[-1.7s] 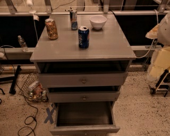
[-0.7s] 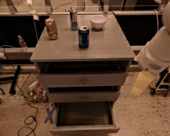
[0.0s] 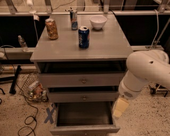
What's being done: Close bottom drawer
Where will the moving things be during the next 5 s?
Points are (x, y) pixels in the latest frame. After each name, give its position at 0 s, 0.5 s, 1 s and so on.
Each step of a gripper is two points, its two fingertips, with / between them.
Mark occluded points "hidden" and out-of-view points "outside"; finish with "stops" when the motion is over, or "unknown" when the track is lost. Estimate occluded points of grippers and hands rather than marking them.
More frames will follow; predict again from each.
robot gripper with yellow fingers: (116, 118)/(113, 110) (112, 123)/(110, 119) (109, 128)/(108, 126) (107, 133)/(106, 131) (104, 135)/(104, 135) (101, 135)/(101, 135) (99, 135)/(98, 135) (97, 135)/(97, 135) (97, 135)/(97, 135) (97, 135)/(98, 135) (98, 135)/(98, 135)

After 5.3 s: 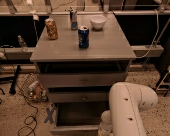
gray wooden drawer: (85, 118) (85, 118) (85, 118) (85, 115) (85, 112) (84, 110) (84, 110) (84, 109) (84, 107) stops
robot gripper with yellow fingers: (98, 135)/(99, 135) (97, 135)/(97, 134) (97, 135)/(97, 133) (96, 130)/(97, 128) (95, 125)/(96, 123) (95, 121)/(95, 119) (96, 120)/(96, 118) (96, 117)/(96, 114) (96, 114)/(96, 112) (96, 112)/(96, 110) (96, 112)/(96, 110)

